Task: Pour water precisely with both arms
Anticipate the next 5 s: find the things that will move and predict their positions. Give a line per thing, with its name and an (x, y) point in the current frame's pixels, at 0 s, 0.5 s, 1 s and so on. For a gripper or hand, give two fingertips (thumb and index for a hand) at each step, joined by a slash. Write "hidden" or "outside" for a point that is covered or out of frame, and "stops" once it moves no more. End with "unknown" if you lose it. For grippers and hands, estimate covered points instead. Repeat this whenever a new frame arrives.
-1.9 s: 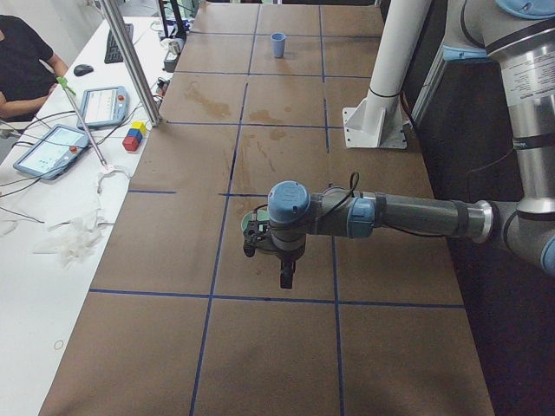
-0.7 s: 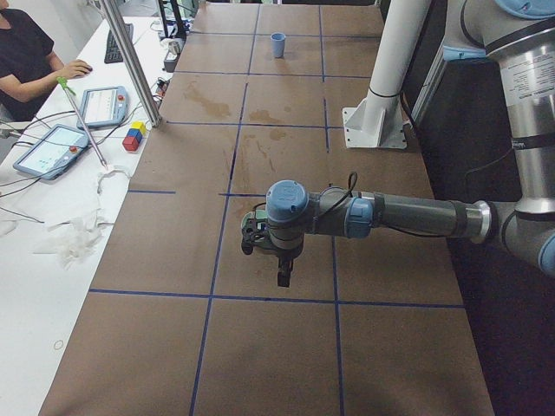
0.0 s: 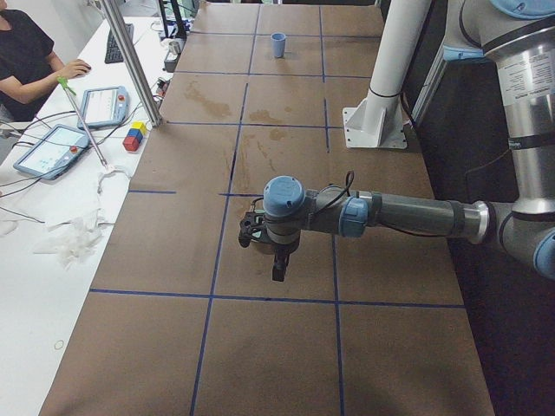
light green bowl: (258, 225) (258, 225) (257, 226) (257, 226) (257, 227) (264, 190) (271, 149) (278, 117) (283, 117) (281, 120) (280, 121)
robot's left gripper: (281, 276)/(287, 247) (276, 261)/(282, 234) (269, 251)/(271, 227) (264, 251)/(266, 228) (265, 246)/(266, 230) (257, 212)/(257, 212) (269, 154)/(269, 153) (284, 125)/(284, 124) (286, 125)/(286, 124) (283, 127)/(283, 127) (283, 126)/(283, 119)

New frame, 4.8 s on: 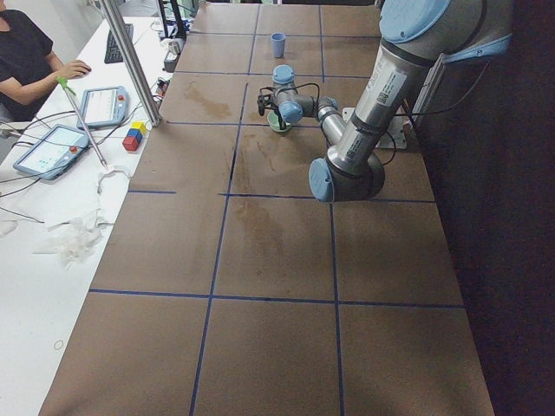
robot's left gripper: (283, 129)/(283, 127) (281, 121)/(280, 107) (266, 126)/(264, 107) (262, 130)/(260, 111) (262, 127)/(261, 108) (262, 126)/(261, 107) (262, 127)/(261, 107) (262, 125)/(261, 105) (262, 123)/(261, 103) stops
robot's right gripper: (298, 2)/outside (297, 4)/outside (294, 14)/(292, 9) (294, 27)/(291, 21) (295, 38)/(292, 31) (292, 37)/(291, 30) (289, 39)/(289, 30) (287, 40)/(287, 31) (284, 44)/(285, 35) (283, 48)/(284, 39) (283, 50)/(283, 40)

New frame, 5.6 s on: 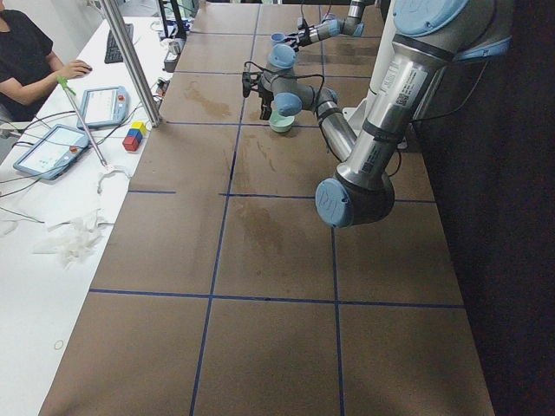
blue cup: (278, 45) (278, 45) (278, 45) (278, 45) (278, 45) (277, 44) (275, 45) (274, 52) (273, 61) (277, 69) (279, 73)
hand on the right: outside outside outside (88, 43)/(94, 43) (111, 37)/(118, 34) outside outside outside outside outside outside
robot's left gripper: (262, 119)/(261, 98) (262, 118)/(261, 98) (262, 118)/(261, 97) (261, 118)/(260, 97) (262, 116)/(261, 96) (262, 115)/(262, 94) (263, 116)/(262, 95) (263, 117)/(262, 96) (264, 123)/(263, 102) (264, 133)/(264, 113) (264, 135)/(264, 115)
robot's right gripper: (282, 51)/(283, 41) (281, 48)/(282, 39) (279, 45)/(280, 36) (277, 45)/(279, 35) (277, 46)/(278, 36) (276, 46)/(277, 37) (271, 44)/(273, 36) (267, 49)/(268, 40) (272, 64)/(270, 55) (278, 75)/(275, 64) (282, 83)/(278, 70)

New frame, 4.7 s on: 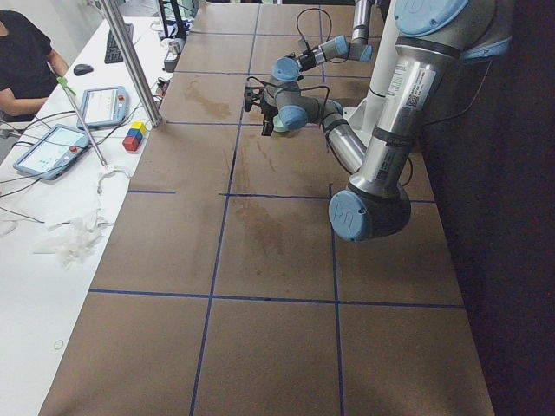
blue cup: (279, 73) hidden hidden hidden hidden hidden hidden hidden hidden hidden (279, 59)
robot's right gripper: (281, 79)/(277, 67) (283, 86)/(279, 72) (283, 90)/(278, 74) (281, 92)/(276, 75) (281, 93)/(275, 76) (281, 94)/(275, 78) (281, 94)/(274, 78) (280, 94)/(274, 78) (278, 92)/(273, 78) (279, 82)/(276, 74) (279, 65)/(277, 58)

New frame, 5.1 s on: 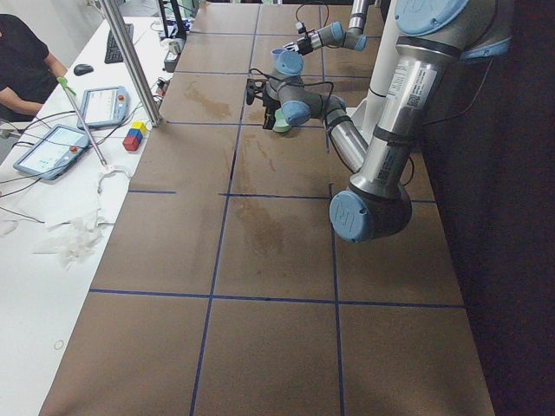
blue cup: (279, 59) (278, 52) (277, 45) stops
robot's right gripper: (278, 60)/(277, 54) (274, 41)/(275, 34) (273, 40)/(275, 33) (274, 41)/(276, 33) (274, 41)/(276, 34) (274, 41)/(277, 34) (275, 42)/(277, 35) (276, 41)/(279, 34) (279, 41)/(281, 34) (281, 42)/(283, 35) (284, 45)/(285, 38)

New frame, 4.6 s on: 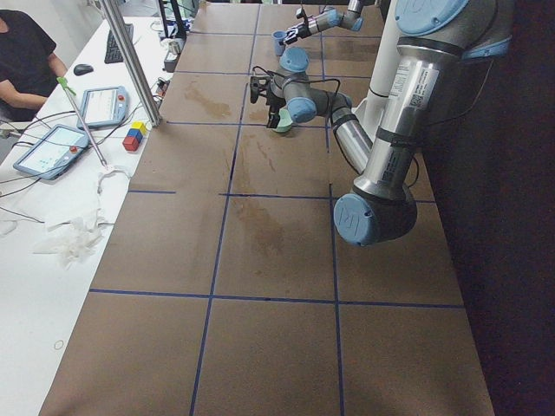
robot's left gripper: (269, 127)/(268, 106) (269, 126)/(269, 106) (269, 126)/(269, 106) (269, 127)/(269, 106) (271, 128)/(270, 108) (279, 127)/(278, 109) (283, 131)/(281, 115) (287, 134)/(285, 120) (288, 132)/(288, 126) (281, 127)/(281, 126) (273, 134)/(273, 133)
robot's right gripper: (281, 42)/(283, 36) (284, 45)/(286, 38) (290, 45)/(291, 37) (297, 42)/(296, 34) (303, 39)/(301, 32) (303, 34)/(301, 26) (301, 25)/(299, 19) (297, 13)/(294, 7) (295, 8)/(291, 1) stops

